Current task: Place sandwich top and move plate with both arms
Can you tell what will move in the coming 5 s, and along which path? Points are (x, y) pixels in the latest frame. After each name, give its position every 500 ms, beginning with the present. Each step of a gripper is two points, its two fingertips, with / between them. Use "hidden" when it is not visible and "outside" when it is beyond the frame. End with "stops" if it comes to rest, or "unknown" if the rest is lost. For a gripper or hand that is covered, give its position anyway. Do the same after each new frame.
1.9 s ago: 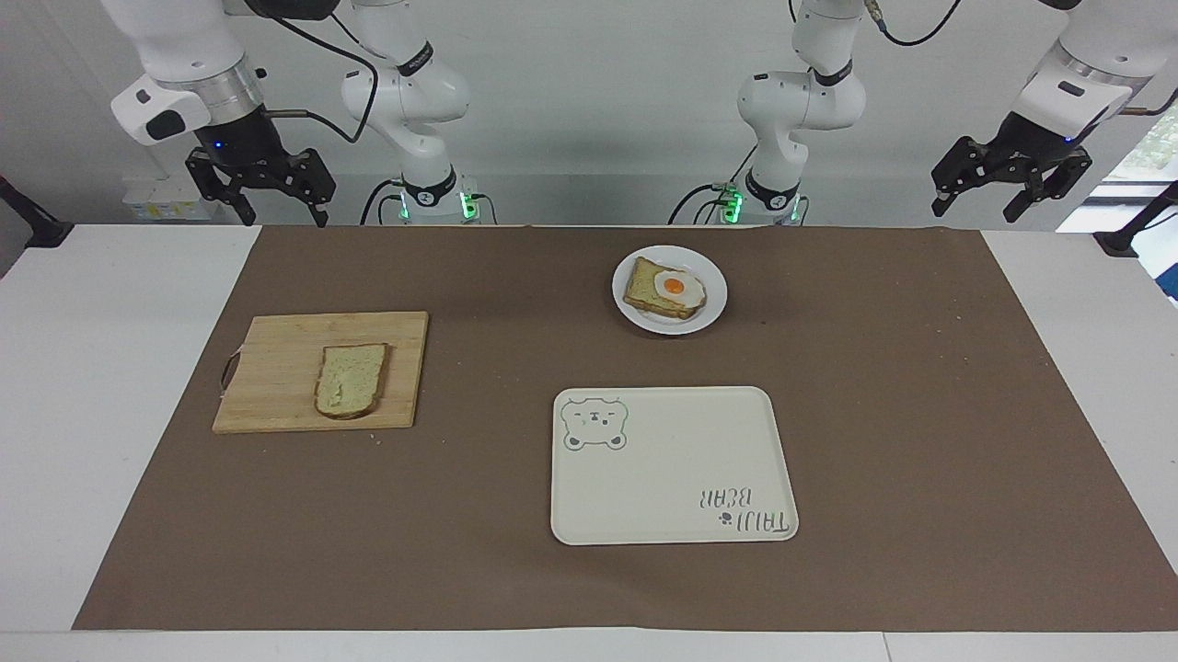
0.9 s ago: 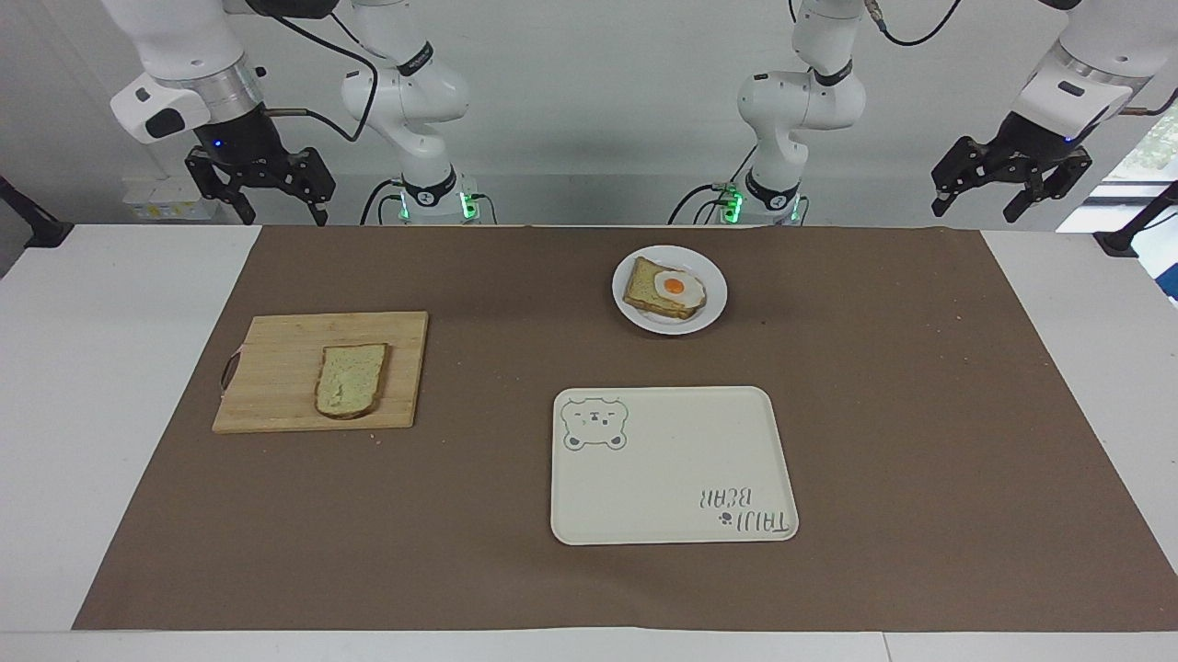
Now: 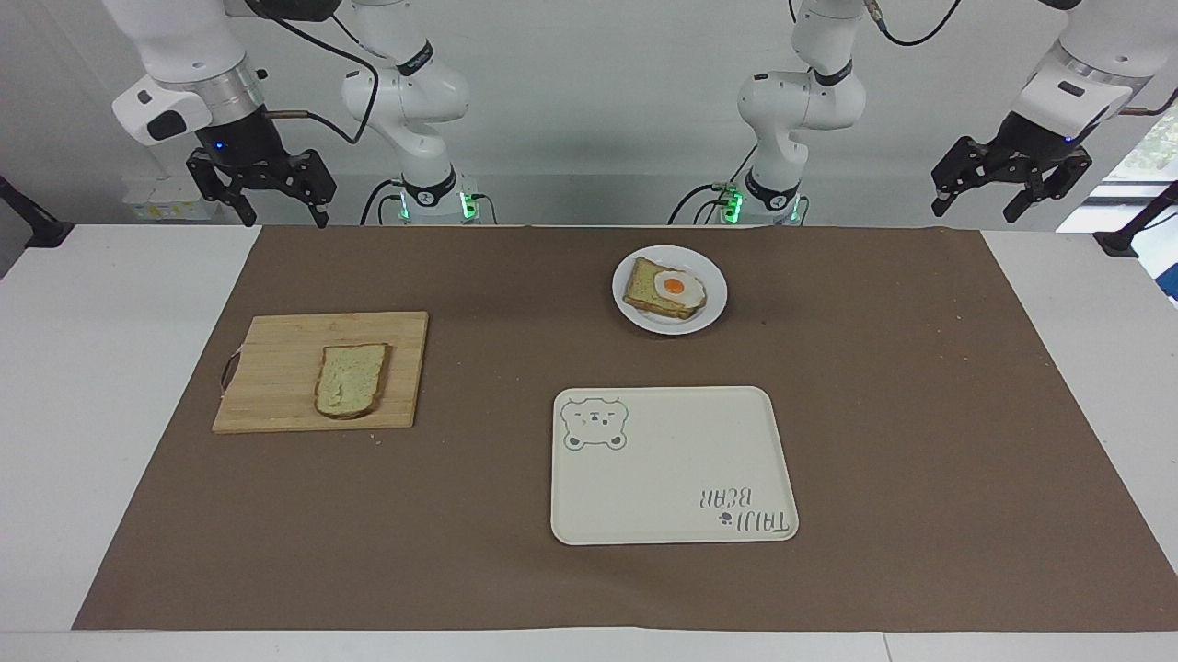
plain bread slice: (352, 379) (352, 379) (352, 379) (352, 379) (352, 379) (352, 379) (352, 379) (355, 381) (359, 382) (368, 374) (398, 359)
robot's right gripper: (253, 221)/(320, 223) (251, 235)/(317, 237) (254, 249)/(319, 251) (258, 280)/(319, 283) (267, 329)/(323, 333) (274, 368)/(327, 367) (300, 379)/(345, 378) (320, 381)/(333, 381) (324, 382)/(325, 382) (329, 375)/(330, 375) (370, 346)/(371, 346)

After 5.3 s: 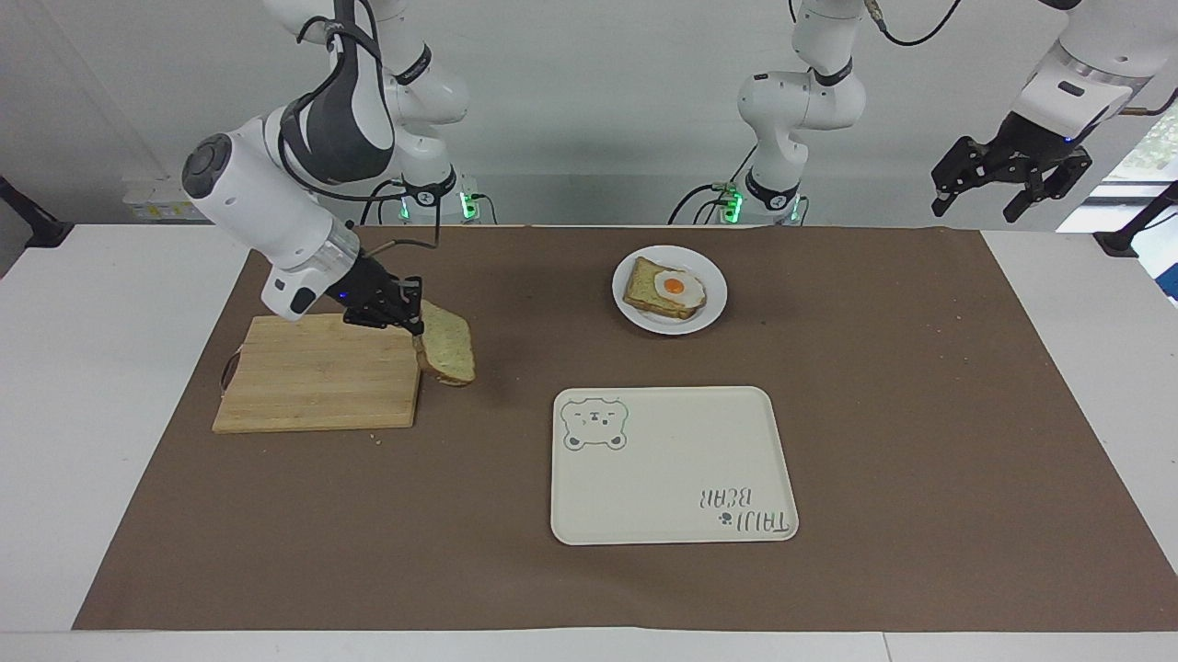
plain bread slice: (444, 342) (551, 314) (612, 292) (665, 289) (678, 288) stops
robot's right gripper: (418, 330)/(419, 330) (534, 297)/(535, 297) (596, 273)/(596, 272) (648, 272)/(649, 272) (666, 271)/(667, 271) (658, 278)/(659, 278) (636, 293)/(668, 282) (576, 307)/(628, 290) (494, 302)/(553, 290) (412, 272)/(477, 268) (356, 243)/(422, 244)

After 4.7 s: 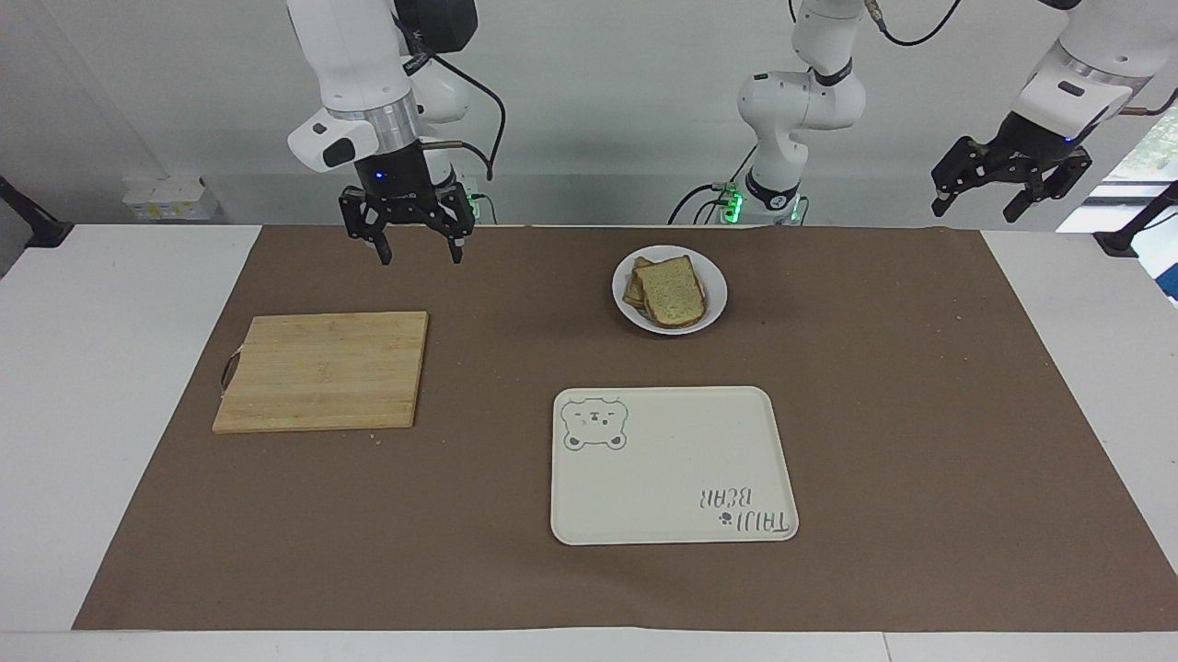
plain bread slice: (674, 292) (674, 292) (674, 292) (674, 292) (674, 292) (674, 292) (674, 292) (673, 292) (669, 292) (676, 299) (690, 325)
round white plate: (670, 289) (670, 289) (670, 289) (670, 289) (670, 289) (670, 289) (670, 289) (669, 289) (667, 290) (674, 299) (687, 325)
toast with fried egg: (665, 289) (665, 289) (665, 289) (665, 289) (665, 289) (665, 289) (665, 289) (664, 289) (662, 290) (668, 299) (681, 325)
robot's left gripper: (941, 211)/(1007, 216) (941, 211)/(1007, 216) (941, 211)/(1007, 216) (920, 209)/(984, 216) (824, 235)/(870, 250) (758, 262)/(792, 280) (725, 268)/(750, 289) (717, 283)/(734, 300) (713, 288)/(714, 289) (714, 288)/(715, 289) (749, 314)/(749, 315)
robot's right gripper: (391, 261)/(456, 259) (331, 232)/(396, 236) (266, 222)/(326, 231) (268, 234)/(329, 242) (257, 234)/(319, 242) (246, 234)/(307, 241) (249, 231)/(312, 236) stops

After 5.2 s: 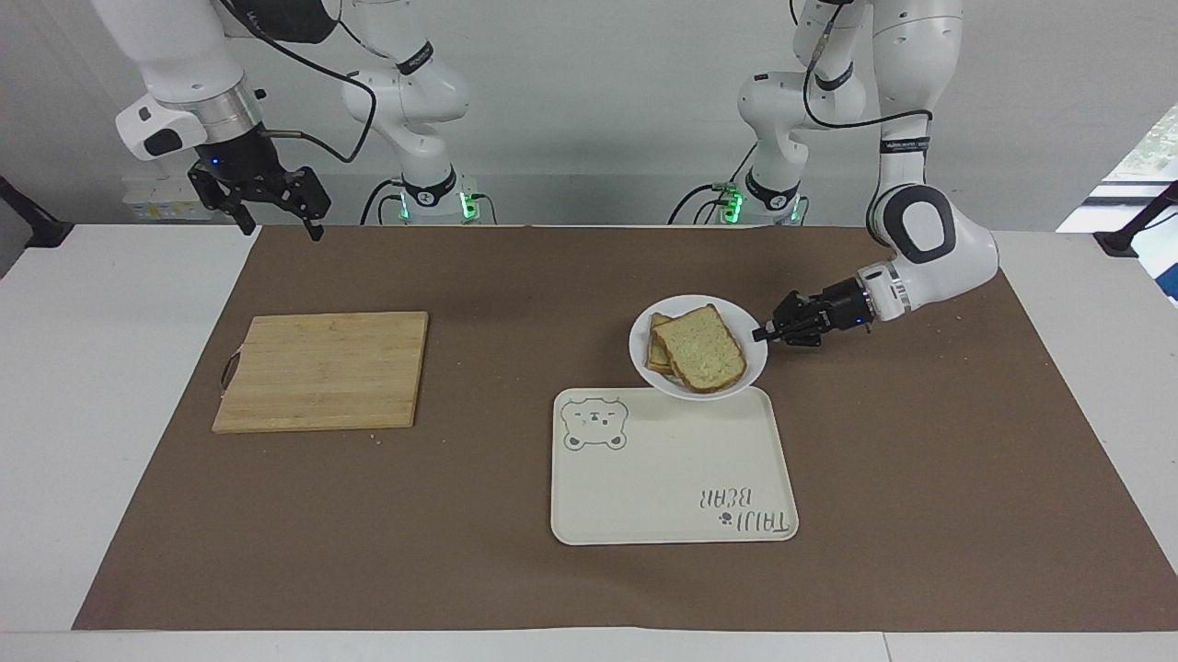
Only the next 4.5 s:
plain bread slice: (701, 348) (692, 420) (682, 444) (676, 457) stops
round white plate: (698, 348) (690, 417) (678, 439) (672, 451) stops
toast with fried egg: (690, 348) (681, 418) (671, 439) (665, 451) stops
robot's left gripper: (755, 339)/(756, 340) (751, 400)/(752, 401) (731, 436)/(732, 437) (726, 432)/(736, 439) (755, 425)/(777, 432) (851, 354)/(912, 368) (908, 249)/(974, 261) (923, 208)/(991, 219) (924, 209)/(992, 219) (933, 215)/(1001, 224)

